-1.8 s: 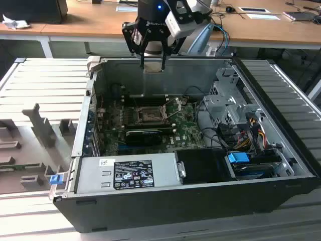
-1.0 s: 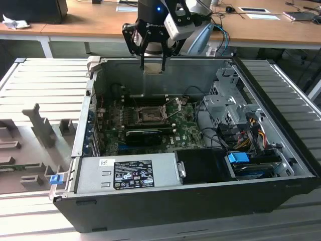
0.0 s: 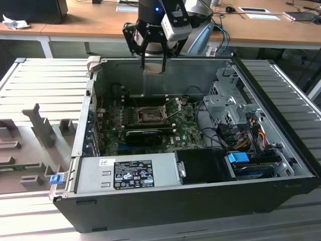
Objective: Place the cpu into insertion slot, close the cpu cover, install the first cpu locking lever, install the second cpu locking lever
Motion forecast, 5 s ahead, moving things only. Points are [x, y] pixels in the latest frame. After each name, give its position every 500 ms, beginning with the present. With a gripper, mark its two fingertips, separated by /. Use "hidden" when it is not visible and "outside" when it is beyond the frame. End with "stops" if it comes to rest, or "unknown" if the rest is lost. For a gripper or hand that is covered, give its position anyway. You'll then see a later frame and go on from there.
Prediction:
silver CPU chip: [153, 69] [153, 69] [153, 69] [153, 69] [154, 70] [154, 70] [154, 71] [154, 72] [154, 73] stops
gripper: [163, 74]/[145, 73] [163, 75]/[146, 73] [163, 75]/[146, 73] [164, 76]/[146, 73] [164, 76]/[147, 72] [164, 77]/[148, 73] [164, 78]/[149, 73] [165, 80]/[149, 74] [164, 82]/[149, 76] [164, 83]/[150, 77] [164, 85]/[151, 78]

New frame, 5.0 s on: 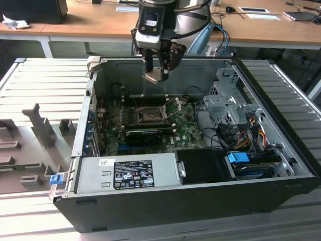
silver CPU chip: [154, 75] [155, 76] [155, 76] [155, 76] [155, 77] [155, 78] [155, 78] [155, 79] [155, 80] [155, 81] [156, 83]
gripper: [164, 85]/[151, 78] [164, 86]/[152, 78] [164, 86]/[152, 78] [164, 87]/[153, 78] [163, 88]/[153, 79] [163, 89]/[154, 79] [163, 89]/[155, 80] [162, 90]/[155, 80] [162, 91]/[156, 81] [162, 92]/[157, 82] [162, 94]/[158, 83]

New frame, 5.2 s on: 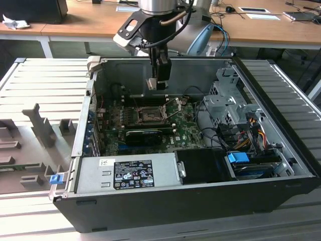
silver CPU chip: [156, 83] [156, 87] [156, 91] [156, 92] [156, 94] [156, 95] [156, 97] stops
gripper: [162, 95]/[158, 84] [162, 99]/[158, 88] [161, 102]/[158, 91] [161, 103]/[158, 93] [161, 105]/[158, 94] [161, 107]/[158, 96] [161, 107]/[158, 97] stops

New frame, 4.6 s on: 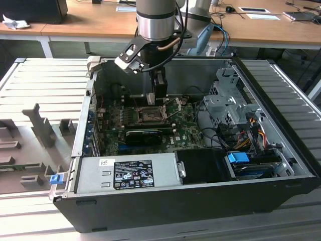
silver CPU chip: [155, 98] [155, 99] [155, 100] [155, 102] [154, 104] [154, 105] [154, 108] [153, 109] [152, 110] stops
gripper: [161, 109]/[158, 99] [161, 110]/[158, 99] [161, 110]/[158, 100] [160, 112]/[158, 101] [159, 115]/[157, 104] [158, 117]/[156, 106] [158, 119]/[156, 109] [157, 120]/[155, 110] [155, 121]/[153, 110] stops

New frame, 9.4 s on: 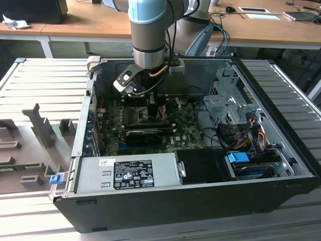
gripper: [155, 124]/[153, 112] [155, 122]/[154, 113] [154, 119]/[154, 117] [154, 117]/[154, 116] [156, 116]/[156, 115] [157, 115]/[157, 115] [157, 114]/[157, 114] [157, 112]/[157, 112] [157, 110]/[157, 110] [158, 108]/[158, 108] [158, 106]/[158, 106]

